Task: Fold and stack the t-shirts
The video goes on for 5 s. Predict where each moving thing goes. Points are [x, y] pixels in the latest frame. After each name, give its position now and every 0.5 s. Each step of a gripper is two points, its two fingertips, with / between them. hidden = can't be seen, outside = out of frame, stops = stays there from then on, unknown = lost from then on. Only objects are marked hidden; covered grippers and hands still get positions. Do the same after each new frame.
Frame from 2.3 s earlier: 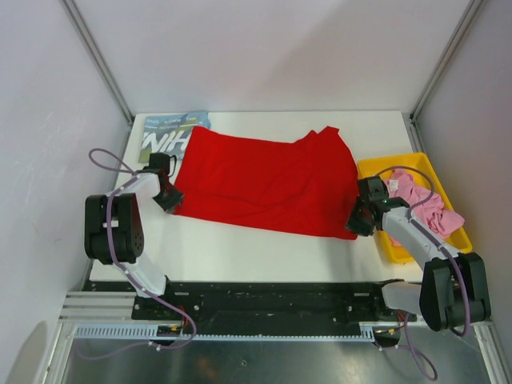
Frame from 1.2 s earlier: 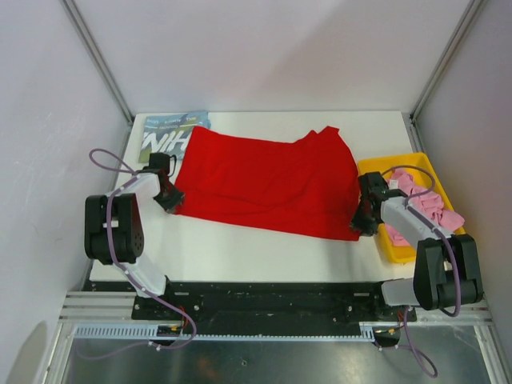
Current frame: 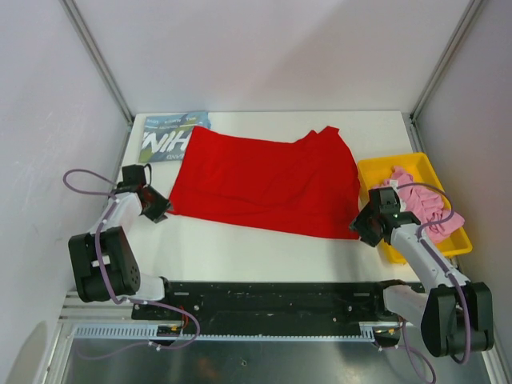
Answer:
red t-shirt: [269, 182] [269, 182] [269, 182] [269, 182] [269, 182] [269, 183] [268, 184] [267, 185] [263, 194] [260, 212] [258, 218]
robot's left gripper: [166, 216]/[171, 211] [165, 217]/[170, 212] [165, 220]/[171, 213] [165, 220]/[170, 212] [164, 216]/[169, 209] [162, 216]/[168, 207] [163, 216]/[168, 209] [165, 211]/[165, 211] [153, 223]/[153, 223] [144, 241]/[144, 241] [138, 239]/[152, 221]
robot's right gripper: [351, 229]/[361, 238] [352, 234]/[361, 241] [356, 239]/[357, 239] [356, 239]/[356, 239] [356, 239]/[356, 239] [355, 239]/[356, 239] [355, 238]/[355, 239] [353, 239]/[353, 239] [350, 250]/[351, 250] [351, 270]/[352, 270] [345, 255]/[355, 265]

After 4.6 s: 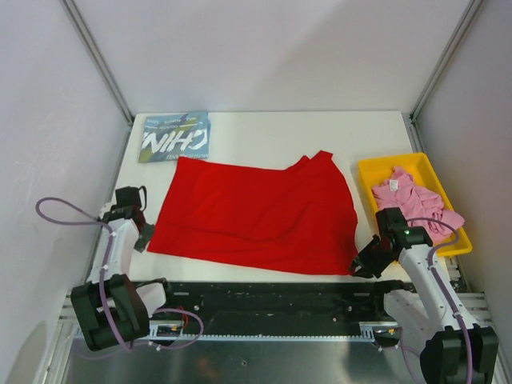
robot's left gripper: [142, 248]/[146, 240] [158, 212]/[173, 200] [236, 212]/[249, 208] [250, 208]/[262, 205] [252, 208]/[264, 205] [265, 219]/[275, 217] [278, 228]/[289, 228] [285, 234]/[295, 235] [294, 228]/[302, 230] [298, 230]/[304, 232] [301, 231]/[301, 231]
robot's right gripper: [350, 270]/[353, 274] [340, 241]/[351, 249] [312, 205]/[322, 208] [309, 202]/[319, 203] [310, 208]/[312, 208] [319, 221]/[319, 221] [324, 251]/[324, 251] stops

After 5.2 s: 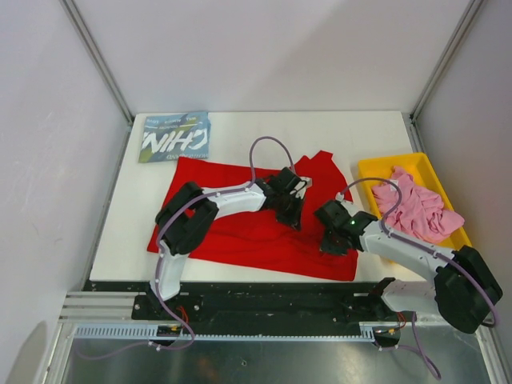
robot's left gripper: [300, 229]/[300, 229] [290, 214]/[290, 214] [290, 215]/[290, 215] [290, 219]/[290, 219] [292, 223]/[292, 223] [292, 223]/[292, 223] [292, 223]/[292, 223] [285, 221]/[285, 221] [276, 218]/[276, 218] [273, 217]/[275, 217] [234, 170]/[244, 167]
robot's right gripper: [324, 250]/[328, 251] [322, 232]/[324, 233] [331, 234]/[339, 237] [333, 244]/[338, 246] [331, 243]/[334, 244] [333, 243]/[336, 245] [334, 244]/[334, 244] [329, 216]/[329, 216] [324, 204]/[324, 204] [320, 202]/[324, 203] [317, 169]/[329, 173]

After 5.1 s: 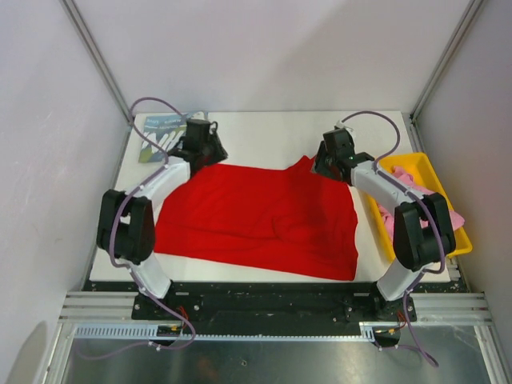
robot's left gripper: [219, 157]/[226, 154] [190, 161]/[193, 159] [182, 158]/[186, 155] [179, 159]/[182, 156] [182, 159]/[182, 159] [183, 162]/[183, 162] [183, 162]/[183, 162] [184, 162]/[184, 162] [185, 162]/[185, 162] [185, 159]/[185, 159] [182, 155]/[182, 155]
robot's right gripper: [314, 170]/[326, 174] [311, 173]/[322, 177] [312, 176]/[323, 179] [314, 177]/[325, 181] [315, 178]/[326, 181] [324, 163]/[334, 168] [327, 153]/[336, 158] [323, 151]/[332, 156] [325, 153]/[325, 153] [327, 145]/[327, 145] [331, 145]/[331, 145]

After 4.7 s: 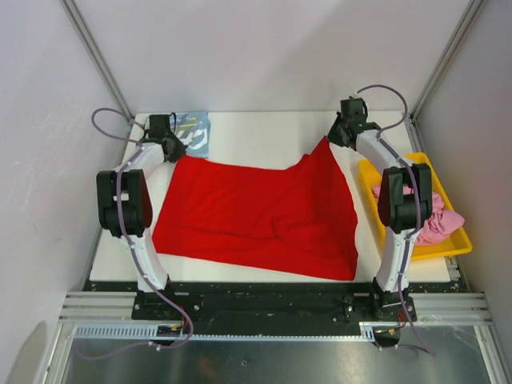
red t-shirt: [258, 215] [258, 217] [256, 223] [254, 228] [254, 230] stops
robot's left gripper: [183, 154]/[183, 154] [178, 159]/[178, 159] [173, 170]/[173, 170] [168, 178]/[168, 178] [165, 186]/[165, 186] [164, 192]/[164, 192] [164, 196]/[164, 196] [163, 196]/[163, 196] [160, 201]/[160, 201] [159, 205]/[159, 205] [159, 210]/[159, 210]
robot's right gripper: [330, 140]/[330, 140] [331, 158]/[331, 158] [332, 191]/[332, 191] [336, 208]/[336, 208] [334, 220]/[334, 220] [334, 227]/[334, 227] [335, 231]/[335, 231] [333, 235]/[333, 235] [333, 236]/[333, 236] [333, 239]/[333, 239] [333, 243]/[333, 243]

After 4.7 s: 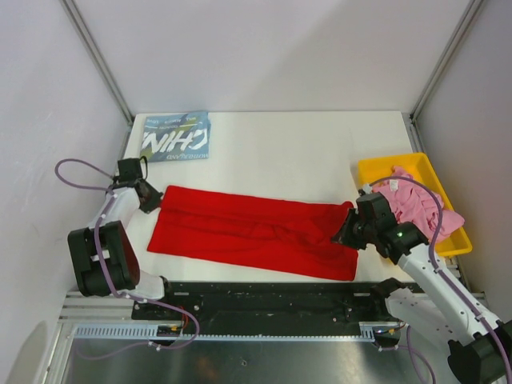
robot's left gripper: [158, 205]/[158, 205] [159, 214]/[159, 214] [157, 214]/[157, 214] [158, 215]/[158, 215] [158, 216]/[158, 216] [158, 216]/[158, 216] [149, 215]/[162, 201] [179, 195]/[194, 188] [209, 198]/[223, 194] [230, 206]/[244, 204] [254, 216]/[266, 216]
robot's right gripper: [333, 240]/[333, 240] [333, 247]/[333, 247] [335, 247]/[335, 247] [330, 251]/[330, 251] [325, 253]/[325, 253] [320, 255]/[320, 255] [319, 235]/[332, 240] [303, 227]/[315, 230] [297, 234]/[298, 234] [286, 241]/[289, 241] [297, 232]/[312, 233]

